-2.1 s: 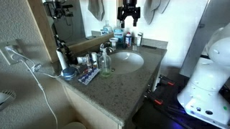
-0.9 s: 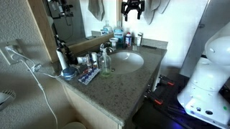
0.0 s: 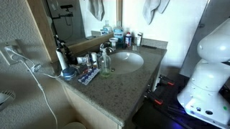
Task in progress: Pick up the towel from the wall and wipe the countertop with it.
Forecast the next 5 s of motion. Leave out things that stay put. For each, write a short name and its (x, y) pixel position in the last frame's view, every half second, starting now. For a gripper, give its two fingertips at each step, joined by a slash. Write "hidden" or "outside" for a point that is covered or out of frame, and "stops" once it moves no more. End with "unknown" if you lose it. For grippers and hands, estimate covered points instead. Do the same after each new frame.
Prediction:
light grey towel: (155, 6) (155, 6) (155, 6) (155, 6) (154, 6) (153, 4) (148, 2) (135, 3) (131, 6) (142, 16) (150, 39)
gripper: outside outside outside outside outside outside outside outside outside outside (149, 20)/(148, 20)

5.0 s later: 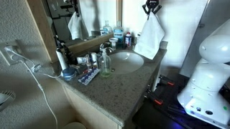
light grey towel: (150, 39) (154, 47) (154, 50) (153, 52) (151, 54) (148, 54) (149, 54) (150, 55) (148, 57) (145, 57) (147, 56)
gripper: (149, 20)/(148, 20) (153, 34)/(152, 34) (151, 41)/(150, 41) (155, 45)/(154, 45) (153, 49)/(152, 49) (143, 48)/(142, 48) (150, 45)/(149, 45) (154, 48)/(153, 48) (149, 54)/(148, 54) (145, 52)/(144, 52) (151, 49)/(150, 49)

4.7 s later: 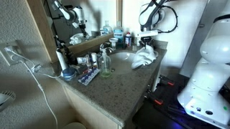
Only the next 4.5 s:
gripper: (147, 50)/(146, 50) (153, 49)/(152, 49) (150, 53)/(149, 54) (146, 53)/(145, 53) (151, 50)/(150, 50) (155, 52)/(154, 52) (150, 52)/(150, 52) (151, 50)/(151, 50) (153, 49)/(150, 50) (155, 45)/(147, 47)

